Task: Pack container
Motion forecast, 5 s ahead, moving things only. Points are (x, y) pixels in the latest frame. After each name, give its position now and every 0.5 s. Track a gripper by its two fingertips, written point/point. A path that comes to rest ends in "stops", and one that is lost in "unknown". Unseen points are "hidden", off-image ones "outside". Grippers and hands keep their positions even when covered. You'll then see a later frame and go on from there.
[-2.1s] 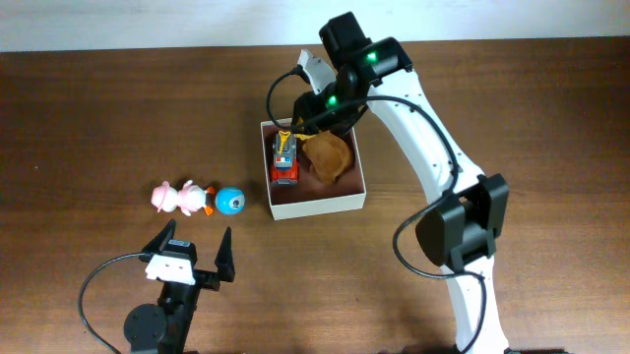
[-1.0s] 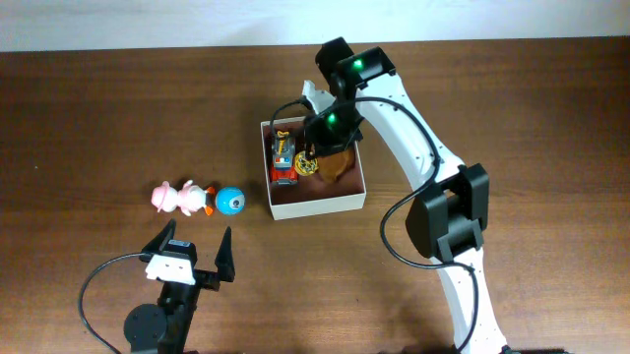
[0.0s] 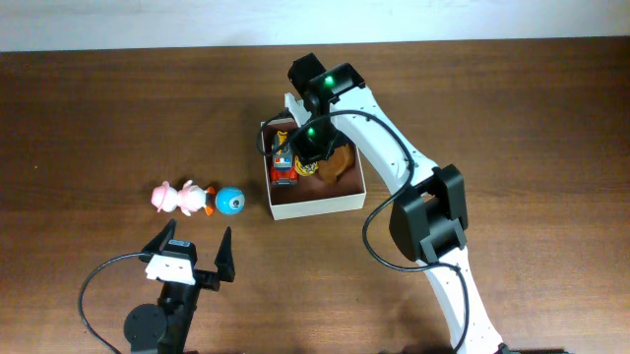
round yellow patterned toy: (306, 163) (303, 161) (305, 164) (308, 171) (308, 177) stops
left gripper: (173, 219)/(228, 227) (173, 219)/(228, 227) (173, 219)/(228, 227) (173, 219)/(228, 227) (173, 219)/(228, 227) (172, 219)/(228, 227) (173, 219)/(229, 227) (177, 219)/(232, 228) (203, 202)/(228, 224) (221, 172)/(220, 207) (206, 163)/(211, 199)
right gripper: (299, 163)/(317, 159) (296, 159)/(314, 156) (297, 156)/(316, 153) (298, 142)/(318, 139) (340, 103)/(354, 87) (429, 73)/(439, 42) (475, 67)/(490, 35) stops

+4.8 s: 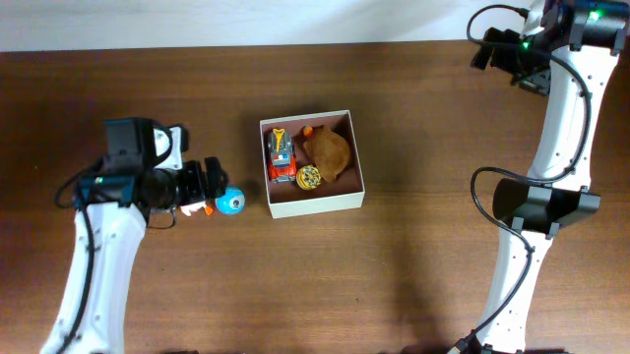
pink and white toy duck: (182, 198) (182, 198) (182, 198) (184, 200) (186, 201) (184, 177) (242, 148) (275, 161) (307, 174) (333, 185) (333, 185)
left gripper: (212, 160)/(219, 195) (200, 167)/(203, 203) (191, 174)/(190, 211) (192, 182)/(191, 212) (192, 188)/(192, 211) (188, 164)/(190, 186) (247, 133)/(246, 154) (279, 146)/(279, 168) (312, 159)/(313, 181) (329, 166)/(331, 189) (287, 147)/(286, 173)

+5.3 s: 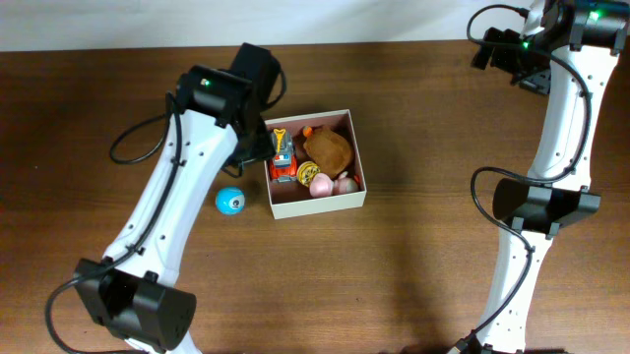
blue ball with an eye: (229, 202) (229, 202) (229, 202) (231, 201) (232, 201) (232, 185) hidden hidden (285, 193) stops
left gripper: (262, 136)/(259, 163) (230, 143)/(225, 180) (236, 167)/(229, 204) (236, 176)/(229, 206) (236, 184)/(228, 209) (235, 170)/(228, 195) (269, 153)/(260, 179) (285, 162)/(273, 186) (293, 177)/(278, 199) (299, 156)/(280, 181) (258, 114)/(250, 149)

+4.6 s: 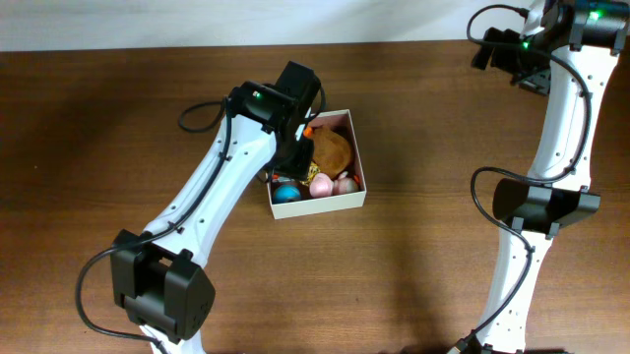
left gripper: (300, 151)/(281, 177) (248, 104)/(242, 143) (215, 117)/(219, 161) (150, 117)/(184, 151) (102, 137)/(171, 146) (141, 194)/(206, 195) (161, 215)/(219, 216) (168, 222)/(223, 222) stops
right gripper: (475, 67)/(490, 35) (475, 67)/(490, 35) (475, 67)/(490, 35) (475, 67)/(490, 35) (475, 67)/(490, 35) (475, 67)/(490, 35) (475, 67)/(490, 35) (475, 67)/(490, 35) (475, 66)/(490, 35) (475, 74)/(493, 44) (471, 118)/(504, 100)

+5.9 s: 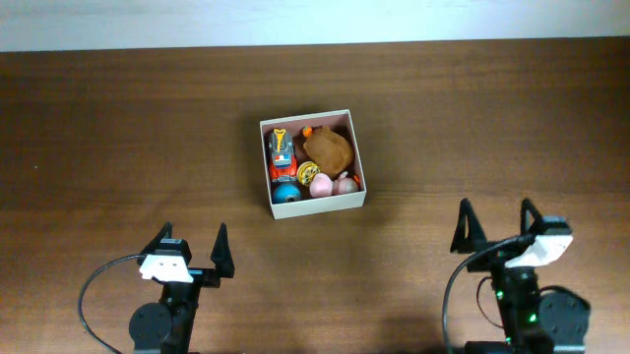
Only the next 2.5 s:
right gripper: (465, 199)/(526, 199) (461, 201)/(523, 197) (453, 206)/(513, 201) (440, 213)/(494, 212) stops

